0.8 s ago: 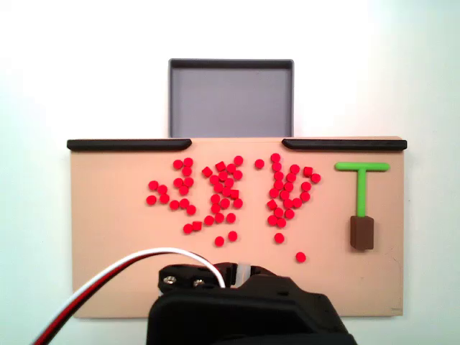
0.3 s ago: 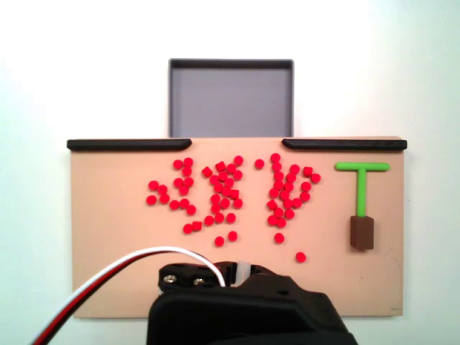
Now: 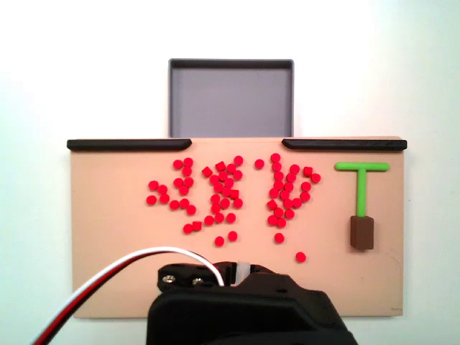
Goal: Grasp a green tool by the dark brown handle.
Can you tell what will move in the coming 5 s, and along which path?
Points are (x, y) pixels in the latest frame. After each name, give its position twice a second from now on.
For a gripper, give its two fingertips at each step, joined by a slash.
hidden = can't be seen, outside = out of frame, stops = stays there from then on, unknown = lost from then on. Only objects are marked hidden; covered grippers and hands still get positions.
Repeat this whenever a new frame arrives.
black robot gripper: (237, 266)/(249, 267) (235, 267)/(247, 267) (234, 266)/(246, 267) (295, 282)/(308, 283) (333, 274)/(348, 276) (348, 256)/(375, 259) (346, 241)/(386, 245) (341, 237)/(386, 242) (336, 234)/(385, 238) (334, 233)/(382, 237) (335, 233)/(379, 237)

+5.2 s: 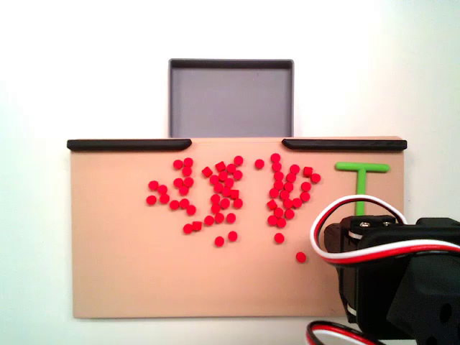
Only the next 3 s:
green T-shaped tool with brown handle: (361, 207) (364, 207) (349, 217) (274, 234) (236, 241) (234, 241) (239, 241)
black robot gripper: (338, 233)/(378, 237) (350, 234)/(374, 236) (333, 246)/(358, 249) (261, 267)/(285, 269) (224, 276)/(247, 276) (222, 276)/(245, 276) (228, 276)/(251, 277)

